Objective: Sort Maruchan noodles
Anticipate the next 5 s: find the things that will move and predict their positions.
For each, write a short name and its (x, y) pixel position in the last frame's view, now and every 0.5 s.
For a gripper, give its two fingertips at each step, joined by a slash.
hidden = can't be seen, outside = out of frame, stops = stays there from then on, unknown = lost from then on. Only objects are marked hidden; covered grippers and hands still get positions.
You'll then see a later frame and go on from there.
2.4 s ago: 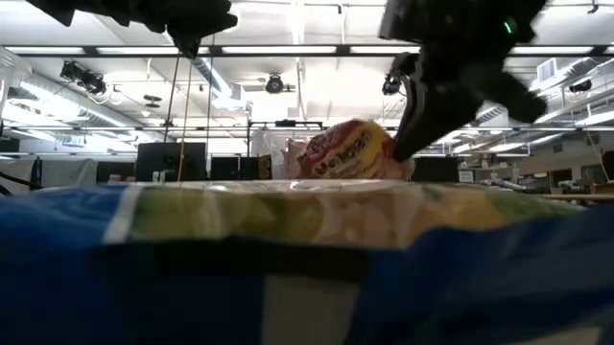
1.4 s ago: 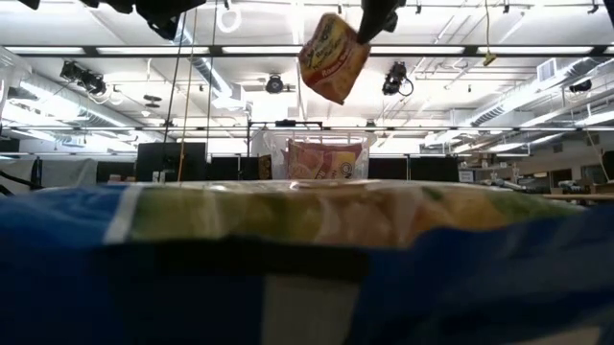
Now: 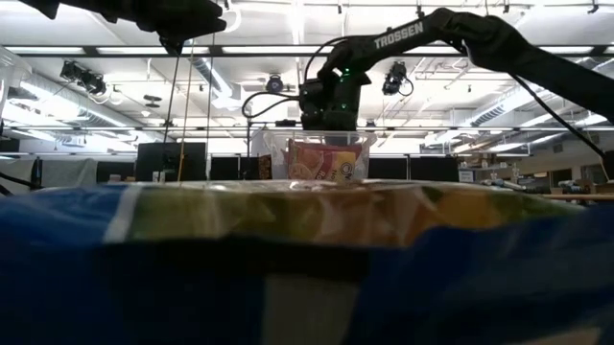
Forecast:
clear plastic bin: (6, 125) (6, 125) (6, 125) (6, 125) (6, 125) (6, 125) (6, 125) (6, 125) (6, 125) (13, 126) (21, 127)
robot's left gripper: (226, 26)/(222, 13) (226, 26)/(222, 13) (226, 26)/(222, 13) (226, 26)/(222, 13) (218, 81)/(220, 74) (204, 140)/(214, 136) (219, 173)/(235, 175) (215, 190)/(226, 198) (222, 196)/(232, 206) (226, 191)/(236, 201) (215, 206)/(224, 215)
robot's right gripper: (334, 176)/(334, 176) (327, 172)/(327, 174) (323, 166)/(323, 168) (322, 160)/(322, 161) (325, 99)/(325, 101) (339, 8)/(338, 13) outside/(400, 1) (437, 17)/(436, 21) (423, 14)/(422, 20) (413, 2)/(413, 10) outside/(416, 4)

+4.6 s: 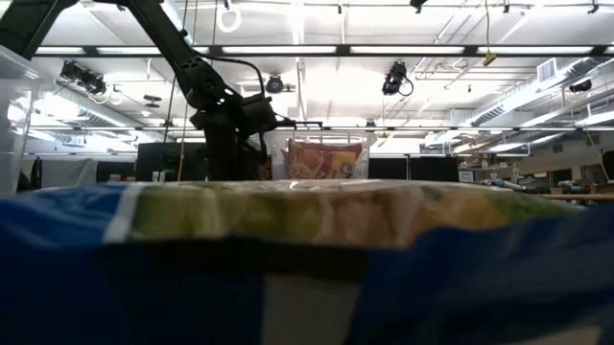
red and white Maruchan packet: hidden hidden hidden (182, 151) (206, 106) (240, 108) (264, 115) (271, 114) (289, 77) (310, 91) (322, 133)
robot's left gripper: (223, 196)/(233, 205) (215, 206)/(222, 213) (217, 189)/(217, 189) (195, 112)/(195, 112) (225, 55)/(225, 55) (270, 56)/(270, 56) (277, 55)/(277, 55) (282, 47)/(282, 45) outside (210, 11)/(209, 3) (238, 60)/(246, 56)
robot's right gripper: outside/(415, 7) outside/(416, 3) outside outside outside (283, 52)/(289, 71) (280, 59)/(282, 76) (285, 81)/(285, 82) (297, 40)/(297, 40) (321, 83)/(321, 83) (318, 125)/(318, 125)

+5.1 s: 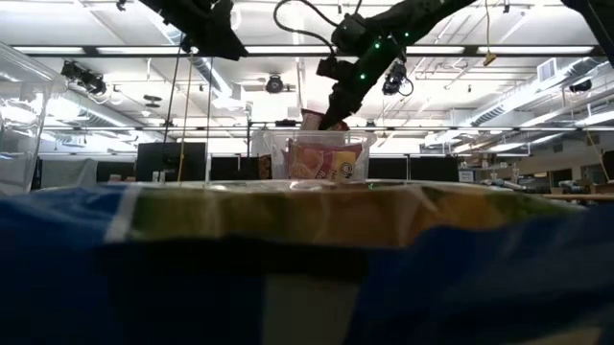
robot's left gripper: (239, 59)/(248, 56) (249, 47)/(258, 39) (254, 39)/(261, 28) (231, 50)/(239, 40) (227, 71)/(237, 60) (194, 109)/(206, 102) (181, 138)/(198, 129) (173, 145)/(192, 137) (164, 157)/(186, 152) (144, 179)/(160, 182) (160, 197)/(162, 205)
robot's right gripper: (318, 127)/(318, 127) (314, 169)/(314, 169) (319, 179)/(319, 177) (319, 138)/(321, 136) (312, 68)/(316, 72) outside/(314, 12) outside outside outside outside outside

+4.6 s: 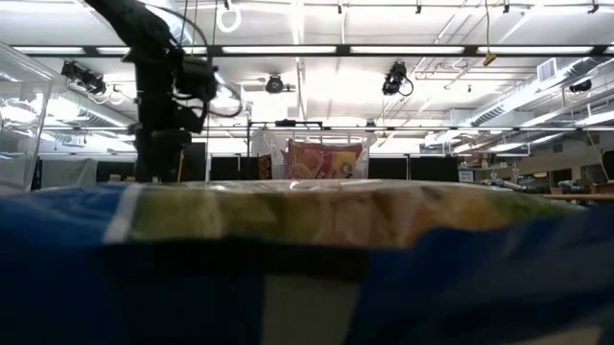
clear plastic bin: (23, 127) (25, 127) (26, 128) (28, 128) (28, 128) (28, 128) (28, 128) (28, 128) (10, 127) (19, 125) (25, 124)
robot's left gripper: (153, 175)/(164, 181) (164, 201)/(164, 209) (169, 206)/(165, 215) (162, 213)/(160, 218) (175, 169)/(175, 169) outside outside outside outside outside outside
robot's right gripper: outside outside outside outside/(329, 0) outside/(328, 3) outside/(327, 3) outside outside stops

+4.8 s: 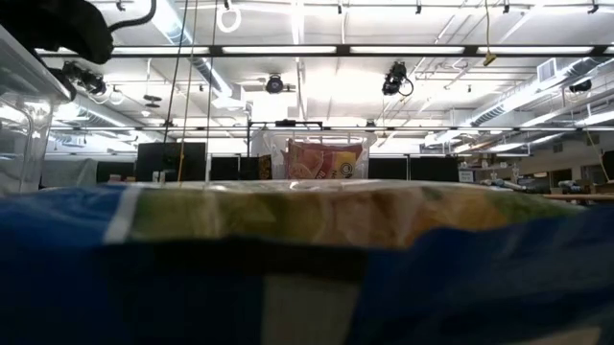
clear plastic bin: (25, 125) (26, 124) (28, 123) (30, 124) (34, 127) (34, 127) (34, 127) (34, 127) (34, 127) (37, 123) (37, 121)

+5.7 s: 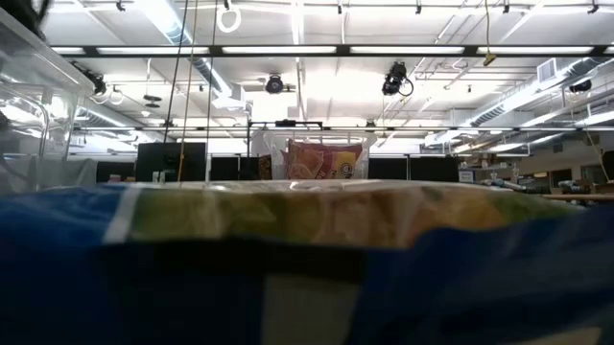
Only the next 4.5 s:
blue noodle packet: (307, 264) (307, 264) (307, 264) (307, 264) (307, 264) (307, 264) (307, 264) (307, 264) (318, 262) (323, 261)
robot's right gripper: outside outside/(262, 16) (232, 52)/(244, 70) (231, 51)/(244, 69) (232, 63)/(242, 76) (212, 99)/(210, 99) (191, 174)/(185, 159) (185, 224)/(177, 193) (136, 217)/(136, 193) (162, 122)/(163, 121)

